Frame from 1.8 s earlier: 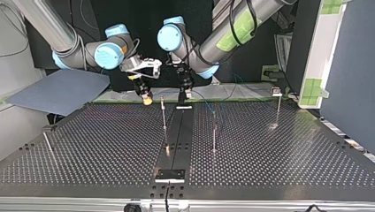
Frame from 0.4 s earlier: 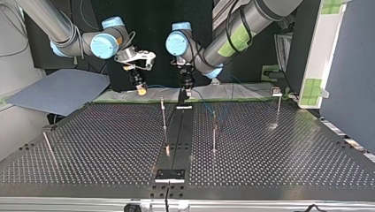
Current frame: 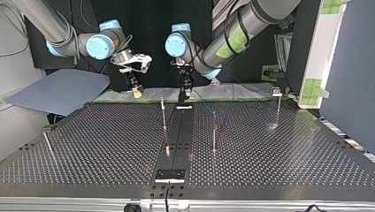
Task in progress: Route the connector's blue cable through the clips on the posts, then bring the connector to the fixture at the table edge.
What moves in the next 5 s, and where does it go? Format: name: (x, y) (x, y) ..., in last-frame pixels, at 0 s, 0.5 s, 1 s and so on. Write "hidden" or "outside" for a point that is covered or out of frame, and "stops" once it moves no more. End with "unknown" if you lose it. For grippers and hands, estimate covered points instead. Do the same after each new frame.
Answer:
black connector: (141, 92) (137, 93) (134, 95) (130, 97) (128, 96) (128, 97) (126, 99) (125, 99) (125, 100) (123, 103) (123, 107)
thin blue cable: (211, 102) (209, 103) (208, 104) (207, 104) (206, 104) (206, 105) (206, 106) stops
robot's left gripper: (188, 95) (186, 97) (184, 98) (183, 99) (179, 99) (179, 101) (179, 106) (180, 109) (180, 111) (183, 115) (184, 118)
robot's right gripper: (139, 93) (136, 93) (132, 96) (129, 97) (128, 97) (127, 97) (125, 99) (124, 100) (124, 101) (121, 104) (122, 108)

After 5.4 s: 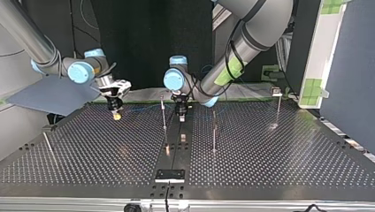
black connector: (121, 114) (123, 113) (123, 114) (124, 115) (125, 115) (126, 114) stops
robot's left gripper: (183, 121) (182, 120) (182, 120) (182, 120) (183, 118) (181, 116) (183, 107) (173, 105) (174, 93) (171, 90) (169, 92)
robot's right gripper: (119, 115) (122, 114) (123, 115) (123, 116) (124, 116) (125, 115) stops

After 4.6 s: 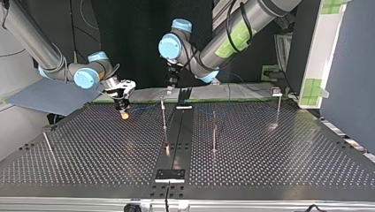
black connector: (128, 113) (128, 113) (128, 113) (128, 113) (129, 113) (129, 113) (129, 113) (128, 114) (128, 115) (120, 120) (103, 127)
robot's left gripper: (171, 91) (170, 92) (170, 92) (172, 85) (179, 87) (187, 86) (194, 79) (202, 67) (205, 61) (205, 61) (207, 59)
robot's right gripper: (127, 114) (127, 114) (127, 114) (127, 114) (128, 114) (129, 114) (129, 114) (129, 114) (128, 114) (119, 121) (101, 128)

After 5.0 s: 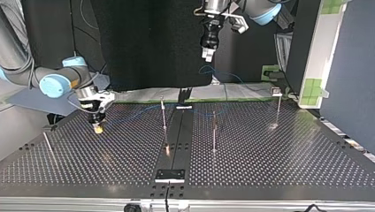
black connector: (103, 127) (84, 128) (66, 126) (59, 121) (53, 115) (42, 113) (40, 115) (43, 118) (46, 120) (52, 121) (53, 121)
thin blue cable: (197, 108) (192, 108) (188, 107) (186, 106) (184, 105) stops
robot's left gripper: (207, 59) (208, 58) (208, 58) (208, 58) (209, 58) (211, 59) (213, 59) (213, 58) (214, 58) (216, 59) (217, 59)
robot's right gripper: (101, 128) (82, 129) (58, 126) (61, 122) (53, 115) (38, 112) (38, 115) (41, 119) (45, 120) (50, 121) (51, 122)

